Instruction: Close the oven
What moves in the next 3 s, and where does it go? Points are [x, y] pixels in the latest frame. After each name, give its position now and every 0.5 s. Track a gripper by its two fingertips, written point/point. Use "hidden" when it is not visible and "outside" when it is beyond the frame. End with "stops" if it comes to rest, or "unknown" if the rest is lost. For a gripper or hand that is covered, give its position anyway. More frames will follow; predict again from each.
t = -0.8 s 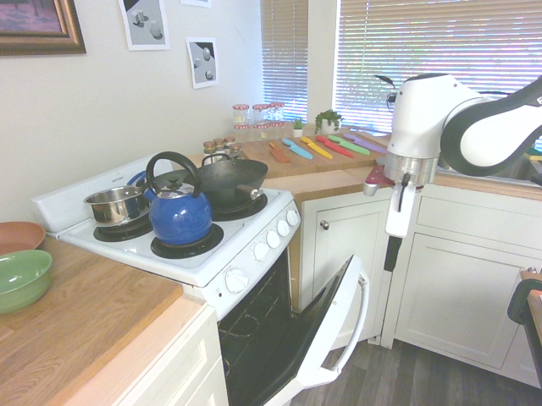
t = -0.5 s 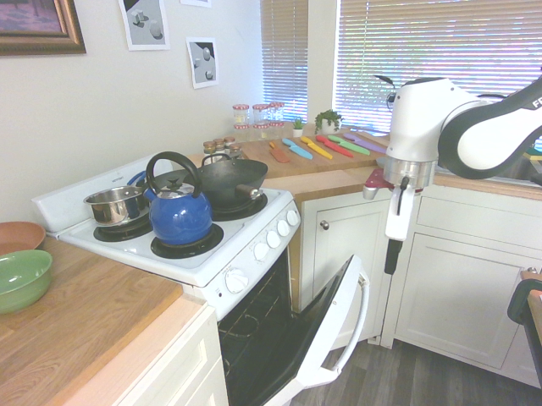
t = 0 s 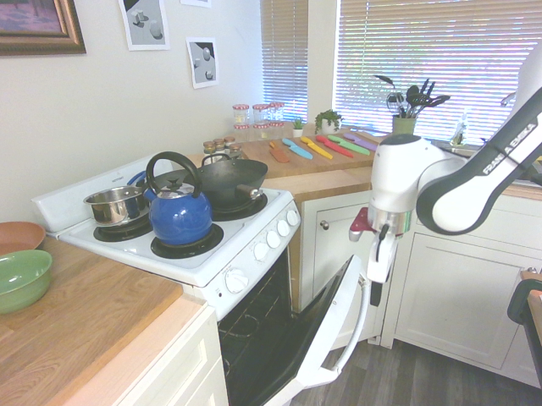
white oven door: [303, 345] [303, 345] [300, 344] [296, 343] [285, 340] [275, 338] [269, 337]
robot gripper: [374, 305]/[378, 292] [373, 343]/[376, 329] [348, 346]/[352, 331] [325, 346]/[331, 332] [304, 340]/[311, 327] [279, 334]/[288, 321] [268, 327]/[277, 315]

